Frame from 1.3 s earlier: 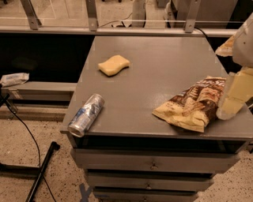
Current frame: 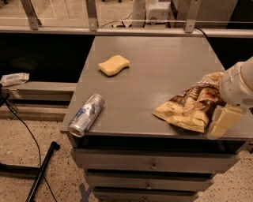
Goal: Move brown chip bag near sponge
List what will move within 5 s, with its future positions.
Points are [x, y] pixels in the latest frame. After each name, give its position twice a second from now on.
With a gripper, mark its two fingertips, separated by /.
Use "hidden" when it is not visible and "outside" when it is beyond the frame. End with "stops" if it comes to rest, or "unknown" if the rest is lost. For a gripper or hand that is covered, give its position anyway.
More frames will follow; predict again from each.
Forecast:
brown chip bag: [198, 103] [200, 102] [200, 99] [204, 85] [208, 67] [197, 56] [170, 49] [153, 56] [143, 60] [139, 62] [137, 63]
robot gripper: [211, 137]/[204, 79] [208, 121]/[204, 93] [206, 110]/[204, 99] [208, 90]/[206, 79] [211, 70]/[208, 59] [200, 59]/[197, 48] [172, 51]/[169, 41] [156, 59]/[153, 48] [145, 63]/[144, 52] [140, 66]/[139, 55] [138, 66]/[137, 55]

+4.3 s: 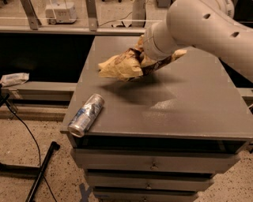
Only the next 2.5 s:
robot gripper: [141, 65]/[139, 54] [139, 66]/[137, 55] [137, 67]/[135, 50] [135, 68]/[133, 41] [138, 79]/[132, 26] [146, 76]/[143, 19]

